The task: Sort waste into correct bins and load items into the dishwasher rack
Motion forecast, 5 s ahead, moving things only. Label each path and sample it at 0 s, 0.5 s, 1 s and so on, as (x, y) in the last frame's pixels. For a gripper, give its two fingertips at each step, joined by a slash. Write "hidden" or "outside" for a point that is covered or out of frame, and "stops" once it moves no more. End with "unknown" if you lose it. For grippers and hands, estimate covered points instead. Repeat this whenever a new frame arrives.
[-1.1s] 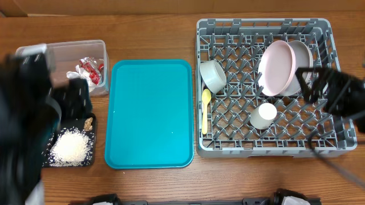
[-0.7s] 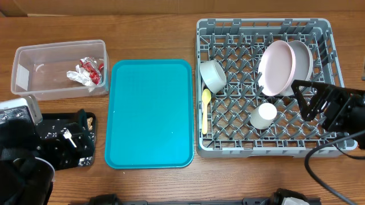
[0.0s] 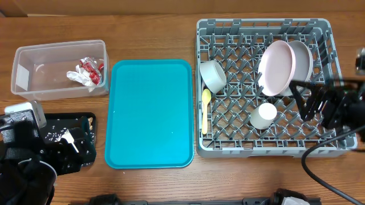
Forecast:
robot's left gripper: (41, 129)/(87, 119) (40, 130)/(86, 119) (40, 129)/(86, 119) (40, 129)/(86, 119) (40, 129)/(86, 119) (40, 129)/(86, 119) (29, 103)/(80, 97) (75, 119)/(114, 122) (98, 120)/(130, 125) (105, 118)/(136, 124) (105, 118)/(136, 124)
robot's right gripper: (290, 83)/(326, 78) (247, 102)/(278, 75) (236, 133)/(261, 116) (238, 129)/(265, 113) stops

